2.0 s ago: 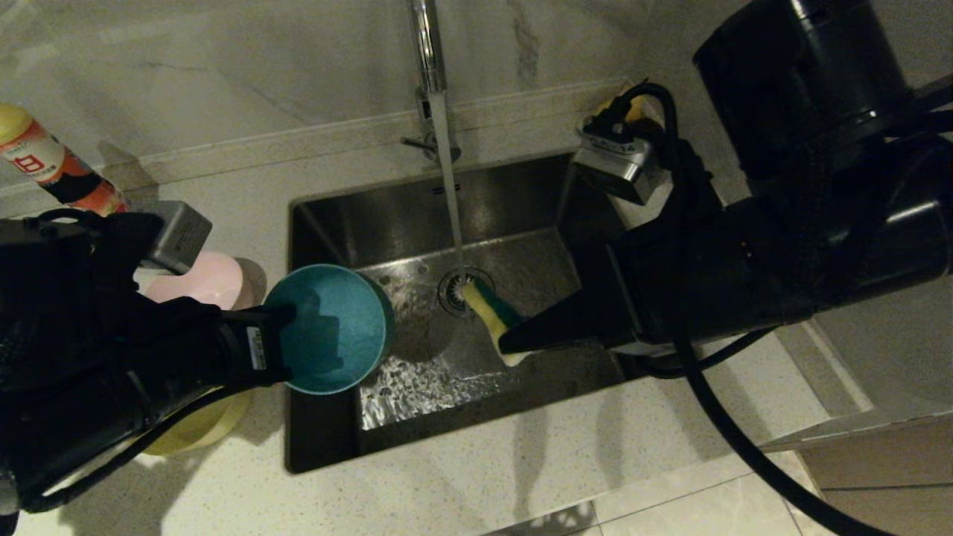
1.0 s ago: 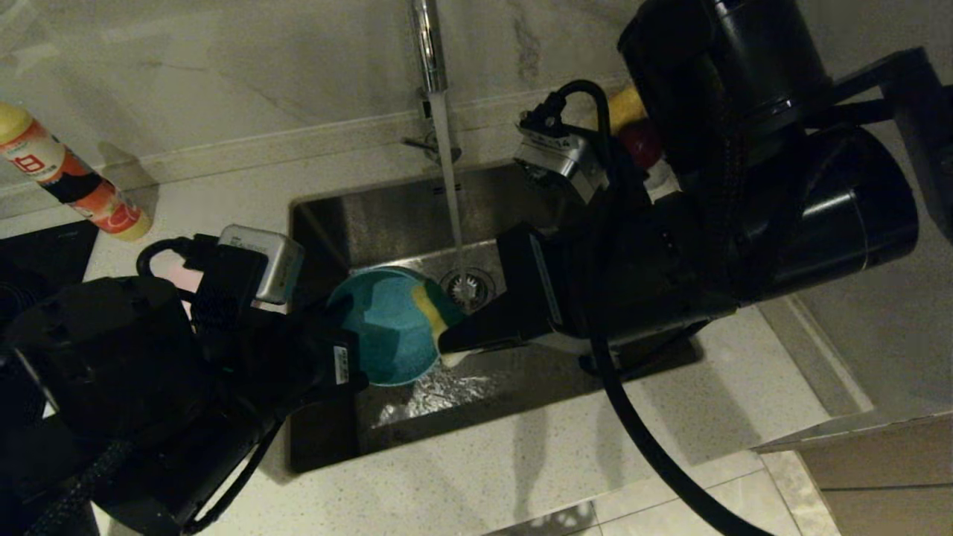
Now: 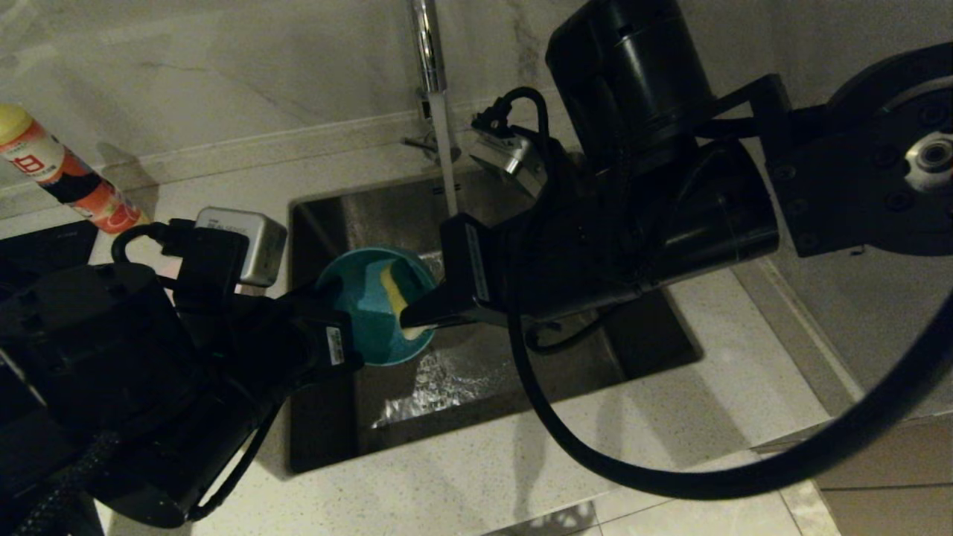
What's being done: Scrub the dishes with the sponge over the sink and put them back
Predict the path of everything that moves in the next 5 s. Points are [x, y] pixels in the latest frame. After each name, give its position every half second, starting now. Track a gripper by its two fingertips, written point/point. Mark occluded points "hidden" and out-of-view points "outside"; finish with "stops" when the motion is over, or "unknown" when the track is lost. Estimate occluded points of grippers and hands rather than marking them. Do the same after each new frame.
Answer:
teal bowl: [377, 307] [372, 312] [370, 318] [368, 325] [368, 332] [364, 327] [359, 316] [359, 309] [359, 309] [358, 312] [358, 321]
yellow and green sponge: [408, 299] [417, 313] [414, 319] [405, 322] [395, 320] [398, 310] [389, 314] [365, 332] [363, 337] [381, 315] [392, 307]
robot's left gripper: [331, 282]/[333, 282] [325, 286]/[327, 286] [325, 292]/[327, 293] [323, 294]/[325, 294] [324, 308]/[326, 309] [321, 304]/[322, 304] [315, 291]/[317, 291] [315, 285]/[317, 285] [314, 284]/[316, 284] [312, 282]/[314, 282] [314, 299]/[316, 299]
robot's right gripper: [405, 326]/[407, 326] [414, 313]/[416, 314] [406, 299]/[407, 299] [392, 308]/[394, 308] [385, 303]/[387, 303] [393, 294]/[395, 294] [388, 336]/[390, 337] [347, 360]/[349, 360] [357, 366]/[359, 367] [393, 316]/[395, 316] [380, 291]/[382, 292]

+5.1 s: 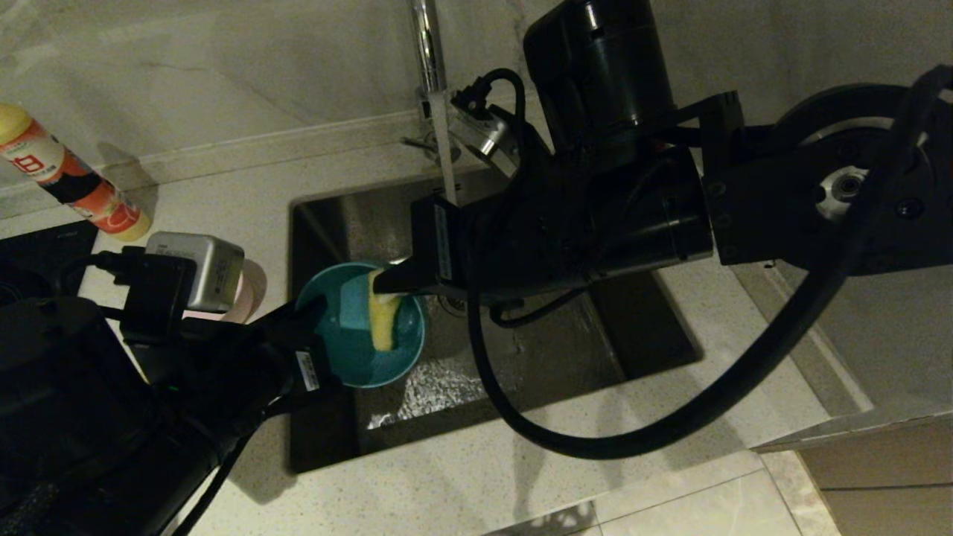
teal bowl: [359, 325] [361, 317] [358, 312] [357, 315] [362, 320] [383, 331] [402, 328] [416, 288] [439, 274] [447, 267] [447, 264]
yellow and green sponge: [392, 311] [361, 316] [364, 332] [383, 316] [405, 289] [433, 236] [501, 181] [665, 129] [696, 142] [694, 157] [680, 159]
robot's left gripper: [316, 301]/[317, 301] [315, 292]/[317, 292] [315, 288]/[317, 288] [313, 286]/[315, 286] [313, 300]/[315, 300] [329, 319]/[331, 319] [365, 316]/[367, 316] [374, 294]/[376, 293] [401, 285]/[402, 285] [412, 276]/[413, 275] [409, 272]/[410, 271]
robot's right gripper: [376, 293]/[378, 293] [340, 347]/[343, 347] [362, 367]/[364, 367] [395, 350]/[397, 350] [397, 306]/[399, 306] [391, 275]/[393, 276] [485, 172]/[487, 174] [687, 121]/[687, 124] [714, 145]/[714, 147] [718, 152]/[718, 154] [695, 170]/[696, 172]

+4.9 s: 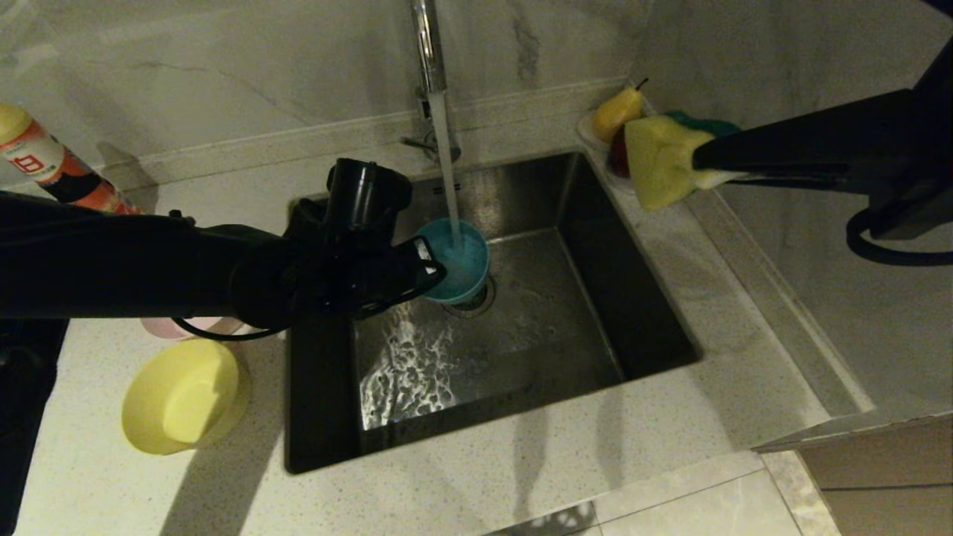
teal bowl: [448, 264] [440, 264] [437, 265] [427, 274] [396, 261] [349, 194] [324, 165] [299, 138] [248, 116] [229, 117] [274, 226]
yellow and green sponge: [681, 158] [675, 166] [675, 175] [672, 188] [675, 189] [665, 218] [651, 232] [637, 245] [620, 255] [622, 254] [649, 250]
robot's left gripper: [411, 272]/[412, 272] [402, 274]/[403, 273] [401, 273]/[402, 273] [390, 289]/[391, 289] [357, 266]/[359, 266] [305, 191]/[307, 190] [298, 149]/[300, 148] [254, 125]/[256, 125] [200, 98]/[202, 98] [186, 96]/[188, 96] [257, 236]/[259, 236]
robot's right gripper: [697, 167]/[697, 169] [689, 175]/[689, 176] [689, 184]/[689, 186] [686, 200]/[687, 201] [690, 198]/[690, 199] [680, 231]/[680, 233] [664, 249]/[664, 250] [647, 263]/[648, 264] [628, 273]/[629, 273] [631, 274]/[632, 275] [665, 273]/[666, 274]

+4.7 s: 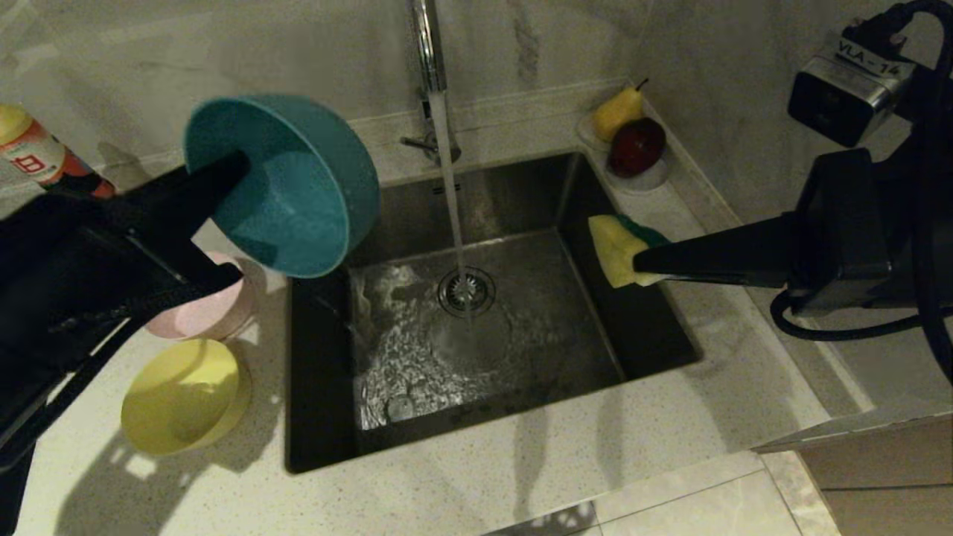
teal bowl: [281, 185] [267, 261] [171, 251] [69, 234] [16, 239] [6, 263] [0, 278] [0, 290] [0, 298] stops
yellow and green sponge: [628, 250] [666, 250] [681, 260] [694, 271] [691, 279] [673, 286] [660, 291] [655, 297] stops
robot's left gripper: [238, 162]/[239, 162] [227, 261]/[229, 261] [122, 231]/[124, 230] outside outside outside outside outside outside outside outside
robot's right gripper: [641, 270]/[641, 271] [680, 270]/[681, 271] [711, 291]/[711, 292] [727, 298]/[727, 298] [698, 300]/[698, 301] [682, 309]/[682, 310] [673, 318]/[674, 318] [666, 327]/[667, 327] stops

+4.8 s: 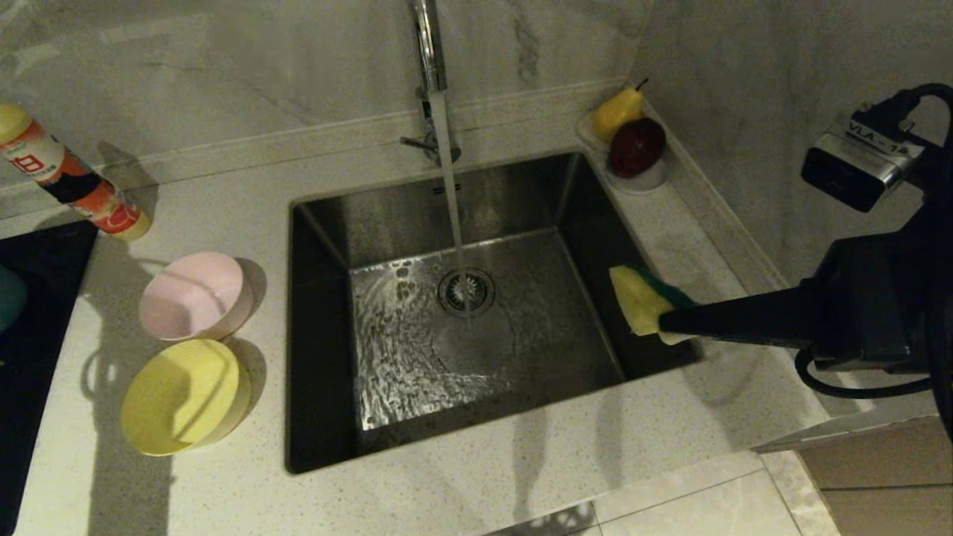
yellow and green sponge: [652, 304] [655, 305] [656, 308] [658, 315] [672, 312] [683, 307] [683, 306] [680, 308] stops
pink bowl: [197, 298] [197, 298] [197, 298] [197, 298] [197, 298] [197, 298] [195, 297] [174, 280] [139, 209] [246, 178] [378, 216]
robot's left gripper: outside outside [58, 332]/[73, 323] [76, 363]/[134, 323] [106, 366]/[171, 314] [120, 366]/[186, 308] [142, 355]/[173, 327] [143, 321]/[144, 320] [104, 243]/[105, 242] [221, 211]/[222, 211] [353, 245]/[354, 244]
robot's right gripper: [666, 329]/[666, 329] [668, 331]/[669, 332] [669, 333]/[669, 333] [672, 342]/[672, 342] [684, 335]/[684, 336] [697, 331]/[697, 332] [695, 331]/[696, 331] [693, 333]/[694, 333] [691, 333]/[691, 334] stops

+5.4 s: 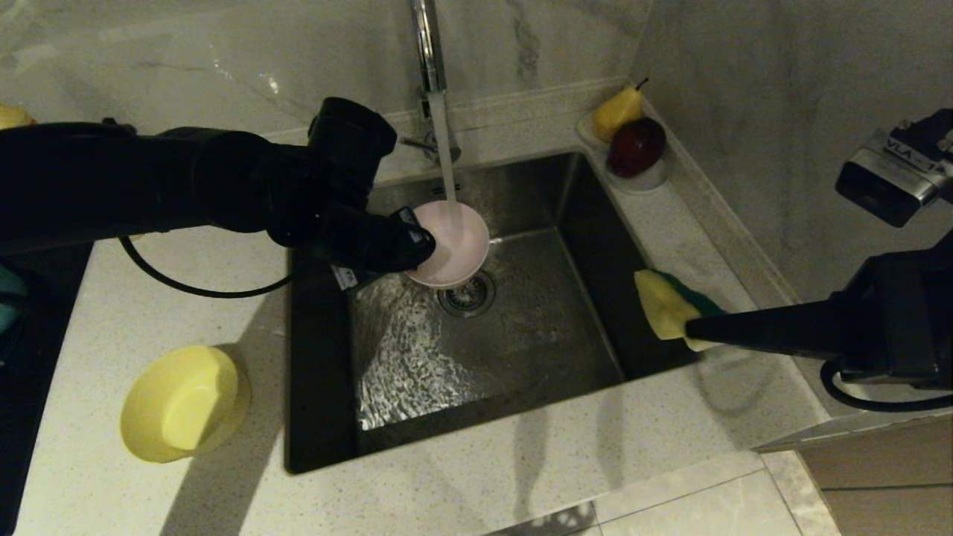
yellow and green sponge: [677, 308] [679, 304] [679, 304] [677, 307] [673, 307] [669, 307] [662, 300] [647, 274] [632, 249] [590, 245] [516, 265]
pink bowl: [444, 244] [453, 246] [452, 248] [449, 244] [410, 203] [371, 161] [343, 145] [345, 196] [347, 248] [373, 280] [427, 291]
robot's left gripper: [405, 265]/[406, 265] [416, 267]/[417, 266] [416, 269]/[416, 269] [414, 268]/[414, 268] [389, 243]/[390, 243] [328, 168]/[328, 168] [290, 115]/[291, 115] [275, 109]/[277, 109] [291, 202]/[292, 202] [338, 306]/[339, 306] [402, 287]/[403, 287]
robot's right gripper: [693, 334]/[693, 335] [693, 331]/[694, 331] [692, 331]/[693, 332] [691, 333]/[692, 333] [687, 332]/[687, 333] [680, 331]/[680, 331] [675, 333]/[676, 333] [675, 333]/[675, 333] [676, 285]/[676, 286] [593, 258]/[594, 259] [509, 289]/[510, 290]

